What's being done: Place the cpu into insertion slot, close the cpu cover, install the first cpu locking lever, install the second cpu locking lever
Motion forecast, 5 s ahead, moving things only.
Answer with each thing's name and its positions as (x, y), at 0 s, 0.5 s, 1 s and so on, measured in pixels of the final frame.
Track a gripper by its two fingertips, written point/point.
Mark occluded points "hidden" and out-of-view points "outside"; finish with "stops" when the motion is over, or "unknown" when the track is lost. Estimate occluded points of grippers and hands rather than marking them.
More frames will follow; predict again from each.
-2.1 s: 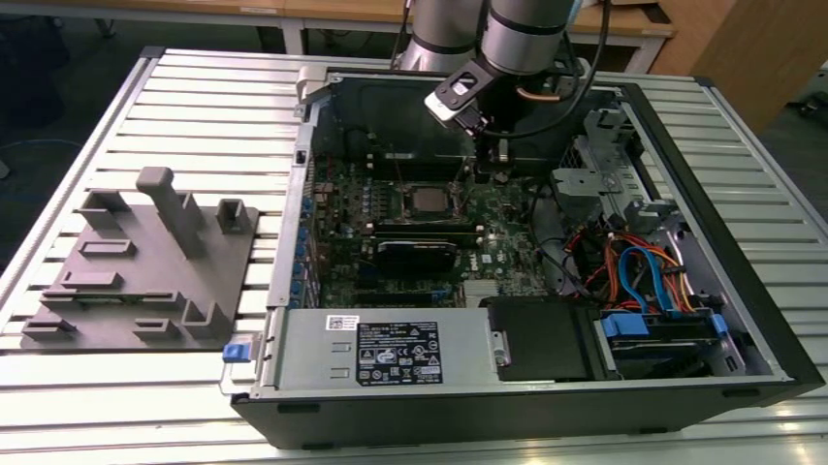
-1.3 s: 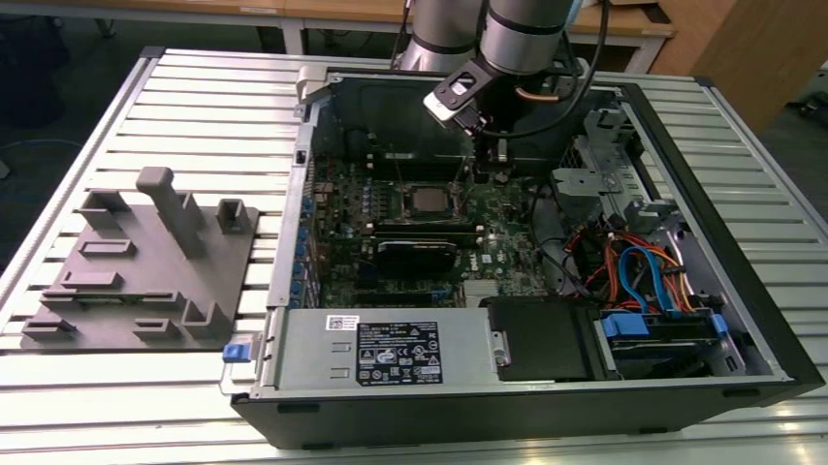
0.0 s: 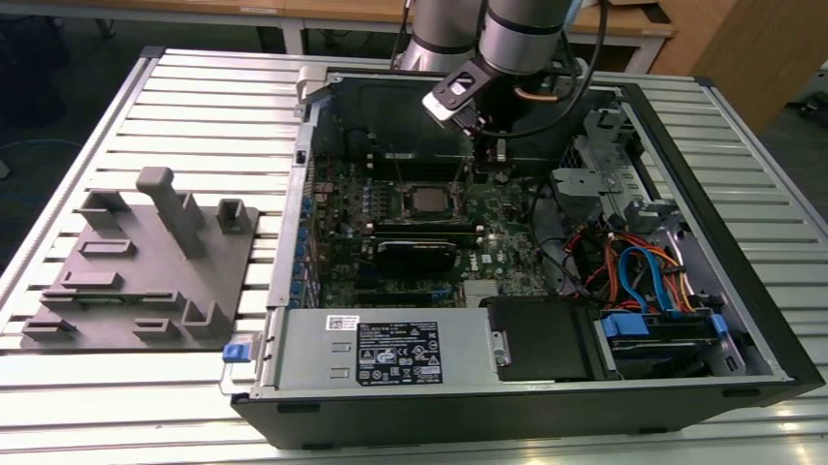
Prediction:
metal CPU socket cover: (462, 186) (461, 185) (459, 184) (455, 183) (435, 196) stops
gripper: (475, 188)/(475, 188) (474, 188)/(474, 188) (471, 188)/(471, 188) (467, 189)/(466, 189) (460, 189)/(460, 189) (456, 189)/(456, 189) (456, 189)/(456, 189) (456, 189)/(456, 189) (454, 189)/(454, 189) (449, 189)/(449, 189) (445, 189)/(445, 189)

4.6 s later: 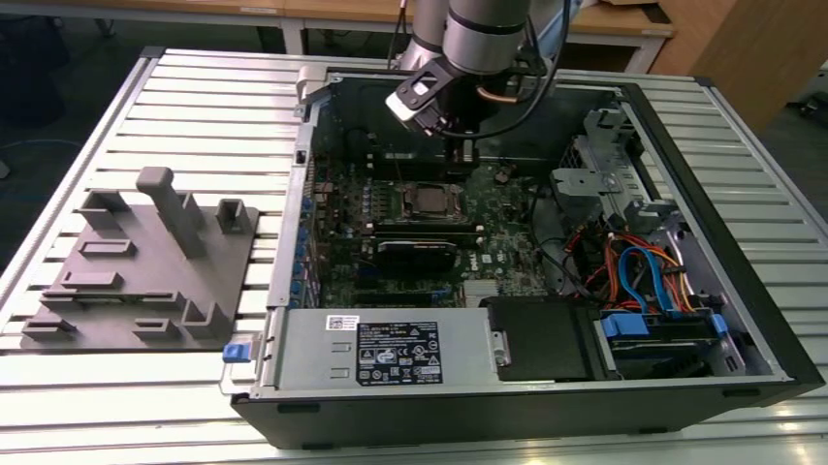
gripper: (448, 189)/(448, 189) (445, 189)/(445, 189) (445, 189)/(445, 189) (443, 190)/(443, 190) (437, 191)/(437, 191) (430, 194)/(430, 194) (425, 198)/(425, 198) (420, 201)/(420, 201) (415, 203)/(415, 203) stops

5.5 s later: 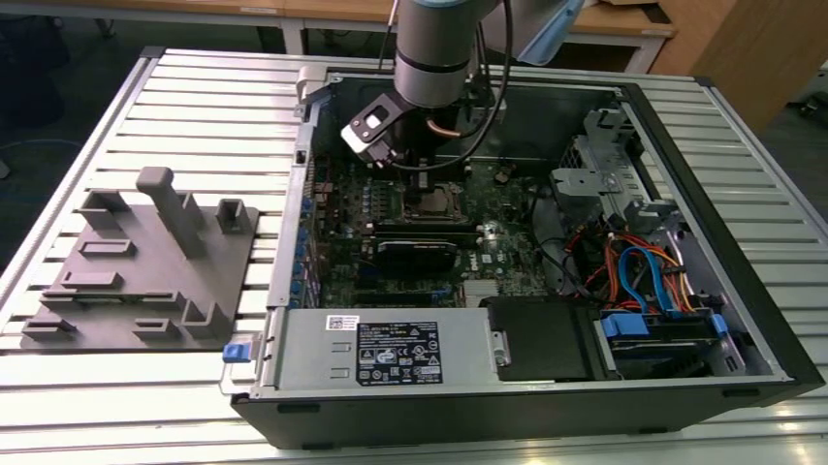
gripper: (412, 209)/(412, 209) (412, 209)/(412, 209) (412, 208)/(412, 208) (412, 206)/(412, 206) (416, 206)/(416, 206) (423, 206)/(423, 206) (432, 206)/(432, 206) stops

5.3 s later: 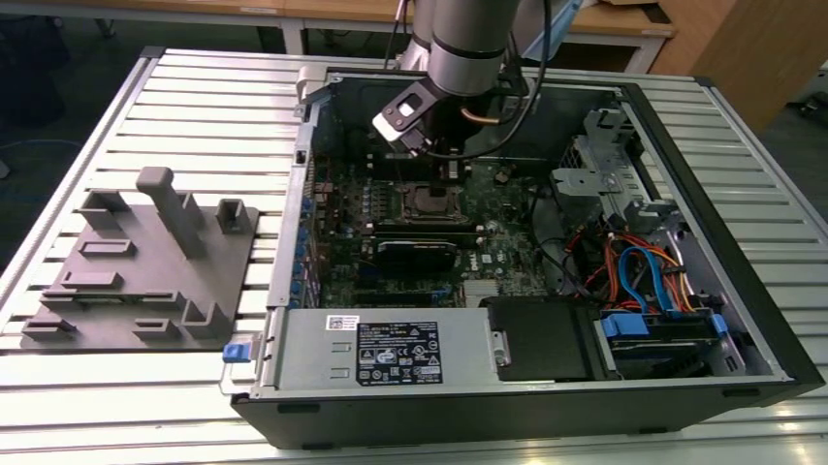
gripper: (436, 201)/(436, 201) (436, 199)/(436, 199) (436, 197)/(436, 197) (437, 195)/(437, 195) (437, 193)/(437, 193) (437, 191)/(437, 191) (438, 188)/(438, 188) stops

